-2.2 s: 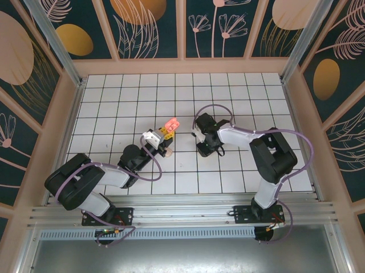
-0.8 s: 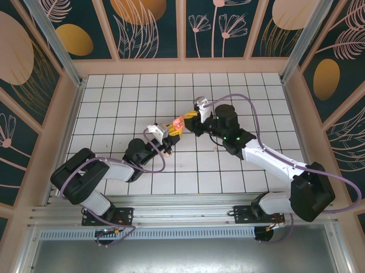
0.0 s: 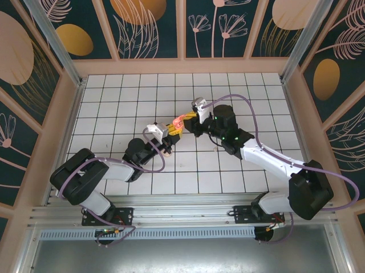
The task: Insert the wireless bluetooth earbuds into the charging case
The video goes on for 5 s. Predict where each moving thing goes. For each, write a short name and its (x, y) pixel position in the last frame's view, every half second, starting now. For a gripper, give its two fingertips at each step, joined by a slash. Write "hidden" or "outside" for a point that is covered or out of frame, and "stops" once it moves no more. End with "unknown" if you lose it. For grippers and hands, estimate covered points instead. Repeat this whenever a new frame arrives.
pink charging case: (179, 122) (179, 121) (182, 124) (187, 132) (189, 134) (192, 130) (201, 124) (212, 117) (217, 119) (220, 122) (221, 125)
robot's left gripper: (179, 127)/(181, 129) (179, 126)/(181, 128) (182, 129)/(184, 131) (187, 135)/(189, 137) (188, 135)/(189, 137) (188, 133)/(189, 135) (198, 117)/(200, 118) (209, 116)/(211, 116) (214, 120)/(216, 120) (218, 124)/(220, 124) (218, 127)/(220, 126)
robot's right gripper: (183, 119)/(186, 116) (181, 122)/(187, 117) (190, 116)/(197, 110) (187, 124)/(191, 119) (187, 127)/(190, 124) (196, 126)/(199, 122) (224, 112)/(231, 114) (231, 118)/(239, 121) (237, 121)/(245, 124) stops

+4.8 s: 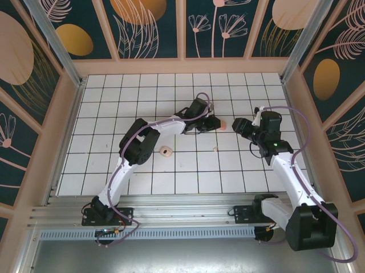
robot's left gripper: (218, 127)/(220, 126) (217, 127)/(220, 126) (213, 128)/(219, 127) (211, 127)/(216, 127) (214, 126)/(218, 126) (215, 126)/(219, 126) (215, 126)/(220, 125) (190, 119)/(199, 122) (157, 147)/(169, 152) (157, 150)/(169, 157) (158, 150)/(170, 157)

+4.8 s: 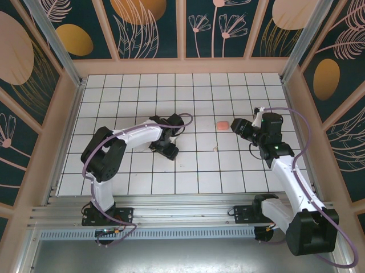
beige charging case: hidden hidden hidden hidden hidden (179, 142) (181, 142) (183, 142) (186, 138) (189, 134) (192, 135)
robot's left gripper: (158, 150)/(170, 157) (159, 150)/(170, 156) (160, 150)/(170, 155) (161, 152)/(170, 156) (165, 146)/(172, 150) (177, 138)/(183, 146) (182, 136)/(186, 145) (182, 135)/(186, 144) (182, 135)/(186, 144) (181, 134)/(186, 144) (178, 130)/(184, 144)
robot's right gripper: (233, 122)/(241, 126) (233, 122)/(241, 126) (233, 122)/(241, 126) (233, 123)/(241, 126) (229, 124)/(236, 127) (209, 131)/(215, 132) (194, 137)/(199, 137) (186, 137)/(192, 137) (184, 139)/(189, 140) (184, 139)/(186, 139) (197, 133)/(199, 132)

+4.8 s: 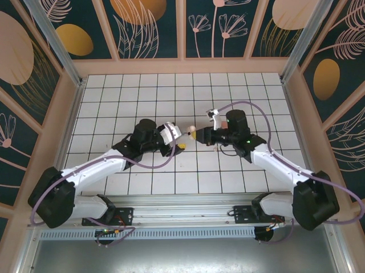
beige charging case: (191, 131) (192, 141) (192, 148) (188, 150) (190, 150) (192, 149) stops
robot's left gripper: (178, 131)/(185, 144) (182, 134)/(185, 147) (185, 142)/(185, 153) (186, 148)/(185, 152) (187, 150)/(187, 153) (191, 148)/(191, 151) (191, 149)/(191, 152) (191, 149)/(191, 152) (190, 147)/(191, 154) (190, 147)/(190, 152) (190, 147)/(190, 151)
robot's right gripper: (193, 134)/(195, 133) (197, 139)/(199, 137) (196, 152)/(195, 148) (191, 153)/(191, 149) (200, 155)/(201, 144) (198, 156)/(199, 144) (195, 153)/(195, 145) (195, 153)/(194, 145) (195, 151)/(195, 146) (195, 150)/(195, 146) (194, 150)/(194, 143)

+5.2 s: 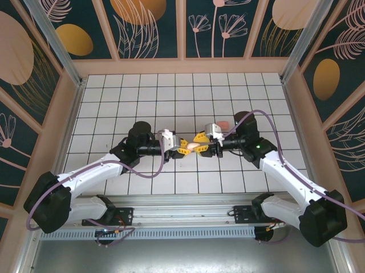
robot's right gripper: (194, 149)/(194, 141) (195, 142)/(196, 134) (198, 141)/(200, 132) (209, 128)/(215, 124) (214, 137)/(222, 136) (210, 141)/(217, 141) (206, 143)/(212, 143) (209, 147)/(216, 147) (210, 153)/(217, 152) (211, 148)/(218, 148) (211, 152)/(218, 152)

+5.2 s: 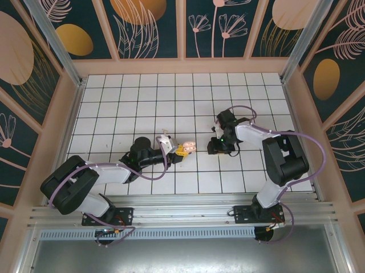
beige charging case: (189, 147) (189, 146) (189, 146) (189, 147) (189, 147) (189, 147) (189, 142) (190, 139) stops
beige earbud: hidden hidden hidden (216, 152) (216, 152) (216, 153) hidden hidden (194, 135) stops
robot's left gripper: (186, 150)/(187, 153) (186, 150)/(186, 152) (186, 150)/(186, 152) (185, 151)/(186, 153) (185, 151)/(186, 153) (185, 151)/(186, 153) (186, 146)/(187, 148) (187, 143)/(188, 145) stops
robot's right gripper: (210, 153)/(217, 153) (210, 154)/(218, 154) (211, 155)/(218, 155) (213, 149)/(219, 149) (213, 152)/(218, 152) (214, 152)/(217, 152) (208, 136)/(210, 136) (204, 127)/(206, 126) (196, 131)/(198, 130) (196, 133)/(198, 132) (196, 134)/(198, 133)

